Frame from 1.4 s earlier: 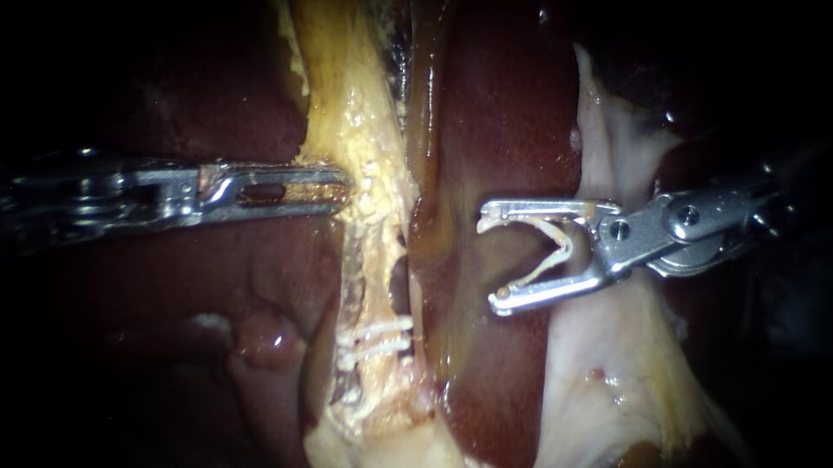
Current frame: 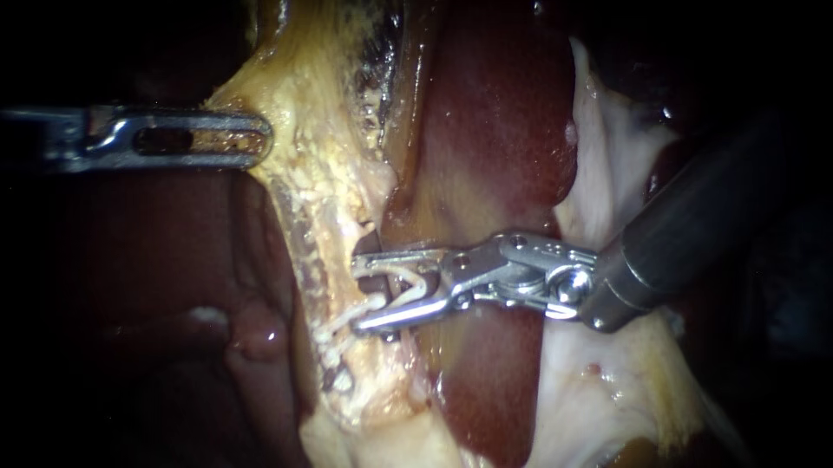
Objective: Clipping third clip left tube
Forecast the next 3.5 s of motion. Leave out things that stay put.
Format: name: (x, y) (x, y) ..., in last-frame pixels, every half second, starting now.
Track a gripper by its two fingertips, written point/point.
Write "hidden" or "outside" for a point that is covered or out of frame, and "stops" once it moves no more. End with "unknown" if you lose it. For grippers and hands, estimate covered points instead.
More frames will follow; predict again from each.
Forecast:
white surgical clip: (391, 287) (378, 295) (367, 304) (356, 319) (330, 323) (322, 306) (312, 286) (301, 260)
yellowish duct tissue: (336, 226) (333, 226) (330, 227) (327, 229) (321, 231) (320, 228) (320, 224) (320, 218)
right gripper: (342, 265)/(354, 326) (334, 272)/(340, 332) (325, 284)/(327, 340) (315, 308)/(319, 356) (294, 313)/(290, 357) (286, 301)/(281, 335) (274, 284)/(270, 307) (259, 256)/(258, 273)

